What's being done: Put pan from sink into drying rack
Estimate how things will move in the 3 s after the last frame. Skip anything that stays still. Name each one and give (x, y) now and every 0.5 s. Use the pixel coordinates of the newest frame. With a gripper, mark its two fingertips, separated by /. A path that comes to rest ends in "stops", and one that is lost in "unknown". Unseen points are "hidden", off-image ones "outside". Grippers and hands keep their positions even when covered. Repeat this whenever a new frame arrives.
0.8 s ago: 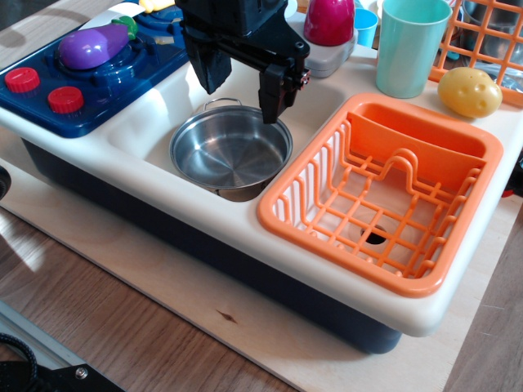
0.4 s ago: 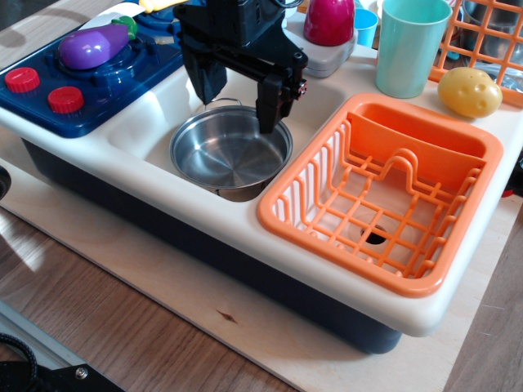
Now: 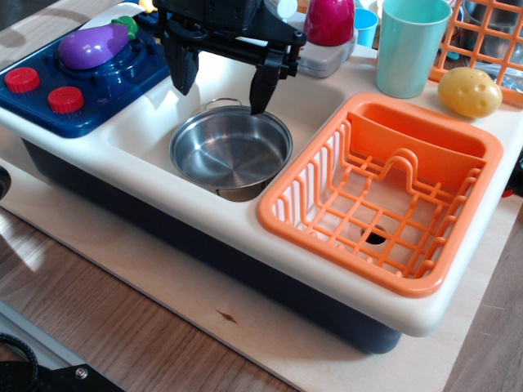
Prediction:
small silver pan: (231, 152) (231, 152) (231, 152) (231, 152) (231, 152) (239, 150) (246, 144)
black robot gripper: (183, 95)/(256, 114) (179, 113)/(252, 116) (177, 147)/(248, 137) (178, 176)/(244, 156) (173, 182)/(237, 157) (180, 185)/(223, 164) (192, 179)/(209, 167)

